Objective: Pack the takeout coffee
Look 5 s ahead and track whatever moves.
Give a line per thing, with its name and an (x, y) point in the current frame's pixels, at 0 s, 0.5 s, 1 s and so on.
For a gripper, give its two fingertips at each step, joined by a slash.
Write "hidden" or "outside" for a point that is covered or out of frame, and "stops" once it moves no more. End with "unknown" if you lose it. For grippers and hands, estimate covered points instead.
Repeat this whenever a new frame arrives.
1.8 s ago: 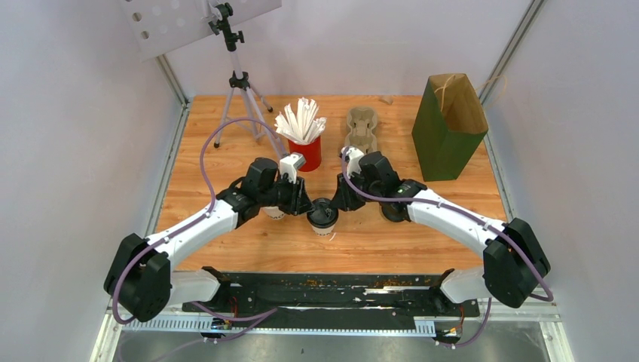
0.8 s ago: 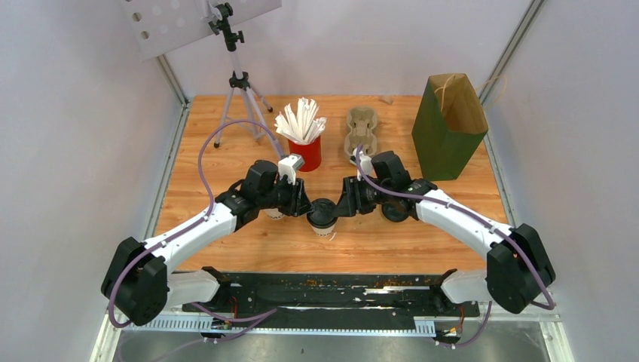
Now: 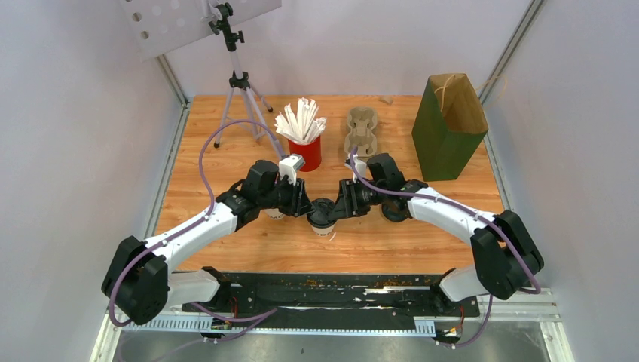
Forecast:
robot's right gripper: (328, 217)/(336, 216) (330, 216)/(335, 216) (330, 217)/(335, 216) (337, 207)/(345, 205) (338, 206)/(343, 205) (339, 208)/(342, 207) (337, 207)/(340, 206) (330, 196)/(339, 193) (332, 202)/(345, 200) (333, 210)/(340, 209) (332, 210)/(337, 210)

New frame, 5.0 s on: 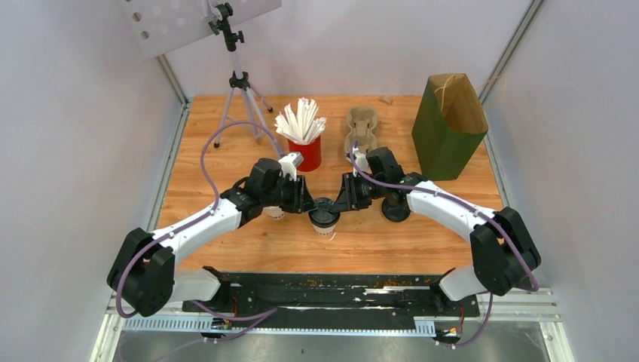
robot's left gripper: (310, 206)/(316, 207) (303, 202)/(314, 203) (298, 189)/(313, 190) (289, 173)/(306, 176) (290, 195)/(303, 199) (291, 211)/(301, 213) (299, 216)/(306, 217) (304, 215)/(308, 215) (305, 215)/(313, 216) (279, 172)/(294, 175) (230, 193)/(249, 194)
robot's right gripper: (332, 210)/(337, 210) (331, 206)/(336, 205) (332, 207)/(343, 203) (324, 204)/(336, 199) (320, 211)/(328, 208) (315, 202)/(324, 198) (316, 206)/(322, 204) (321, 208)/(325, 206) (321, 207)/(332, 202) (315, 211)/(336, 194) (310, 220)/(331, 200)

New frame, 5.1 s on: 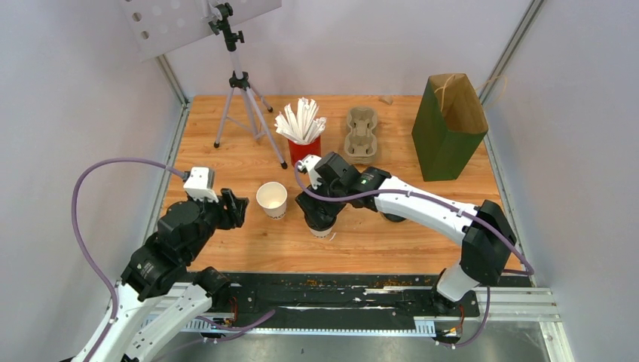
paper cup with black lid: (321, 219) (321, 219) (319, 207) (318, 195) (341, 187) (374, 178) (385, 173) (386, 172) (386, 171) hidden (386, 170)
robot's left gripper: (228, 197)/(247, 198) (225, 200)/(244, 201) (222, 199)/(242, 201) (223, 200)/(243, 201) (226, 200)/(246, 201) (227, 199)/(247, 201) (228, 199)/(248, 200) (235, 198)/(257, 200) (248, 199)/(264, 200) (254, 195)/(266, 195) (260, 194)/(264, 195)
robot's right gripper: (310, 222)/(330, 201) (311, 223)/(329, 204) (307, 221)/(325, 203) (302, 203)/(322, 187) (329, 185)/(351, 174) (368, 172)/(391, 166) (376, 164)/(400, 160) (376, 162)/(403, 157) (380, 180)/(400, 178) (377, 203)/(391, 200) (376, 206)/(388, 203)

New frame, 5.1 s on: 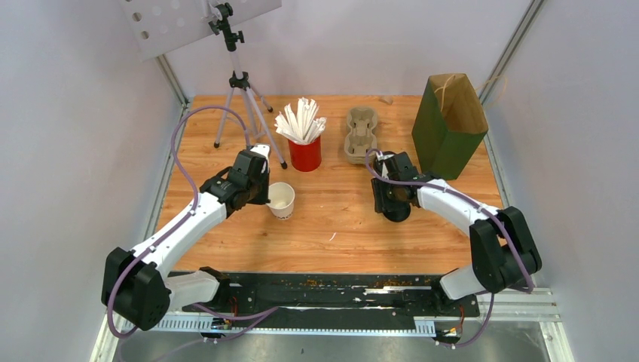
white paper cup: (281, 201) (283, 205) (288, 208) (294, 212) (299, 217) stops
black plastic lid: (395, 208) (395, 208) (395, 210) (391, 213) (367, 208) (347, 204) (327, 201) (314, 199) (313, 201) (311, 201) (303, 200)
robot's left gripper: (264, 195)/(265, 195) (269, 195)/(274, 196) (268, 195)/(278, 197) (282, 202)/(282, 202) (279, 198)/(294, 203) (288, 177)/(302, 204) (303, 185)/(310, 218) (304, 182)/(314, 214) (308, 185)/(315, 217) (308, 189)/(314, 217) (294, 187)/(305, 211)
robot's right gripper: (376, 209)/(388, 207) (380, 211)/(387, 210) (381, 214)/(385, 213) (378, 212)/(379, 212) (361, 207)/(361, 207) (333, 204)/(333, 204) (318, 202)/(318, 202) (317, 198)/(317, 197) (315, 199)/(315, 199) (314, 200)/(315, 199) (325, 203)/(337, 197)

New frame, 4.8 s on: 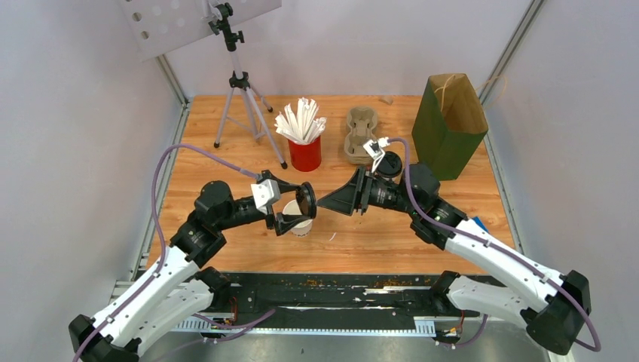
black plastic lid: (307, 200) (296, 199) (293, 205) (298, 206) (298, 212) stops
robot's left gripper: (301, 189)/(309, 215) (285, 191)/(300, 208) (281, 196)/(299, 209) (288, 195)/(307, 209) (289, 201)/(307, 216) (291, 203)/(308, 218) (288, 203)/(306, 219) (289, 204)/(309, 222) (282, 180)/(306, 198) (263, 192)/(285, 199) (270, 205)/(286, 208)
robot's right gripper: (317, 201)/(323, 198) (337, 204)/(356, 196) (341, 207)/(360, 196) (343, 209)/(363, 197) (347, 210)/(367, 196) (351, 212)/(372, 198) (351, 211)/(372, 197) (352, 212)/(373, 198) (344, 213)/(364, 202) (323, 211)/(338, 206) (309, 205)/(320, 201)

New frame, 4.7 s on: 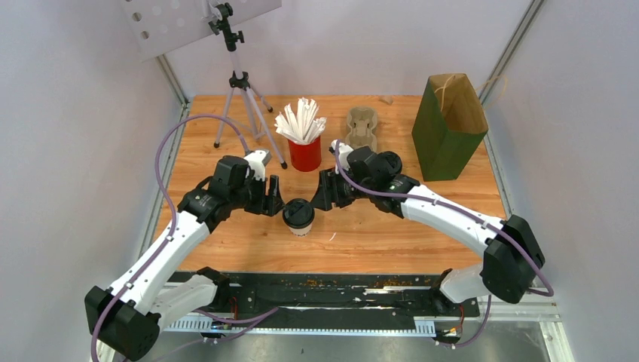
robot's left gripper: (266, 201)/(284, 205) (274, 209)/(285, 211) (280, 211)/(289, 213) (283, 212)/(292, 214) (285, 212)/(293, 214) (286, 212)/(294, 214) (288, 211)/(296, 213) (295, 210)/(303, 213) (296, 210)/(304, 213) (296, 210)/(303, 213) (292, 188)/(303, 192)
robot's right gripper: (311, 204)/(324, 199) (309, 205)/(317, 201) (308, 208)/(315, 205) (308, 206)/(314, 203) (308, 205)/(312, 204) (309, 206)/(312, 205) (311, 207)/(313, 206) (321, 201)/(326, 199) (316, 198)/(320, 197) (312, 200)/(315, 199) (309, 185)/(314, 182)

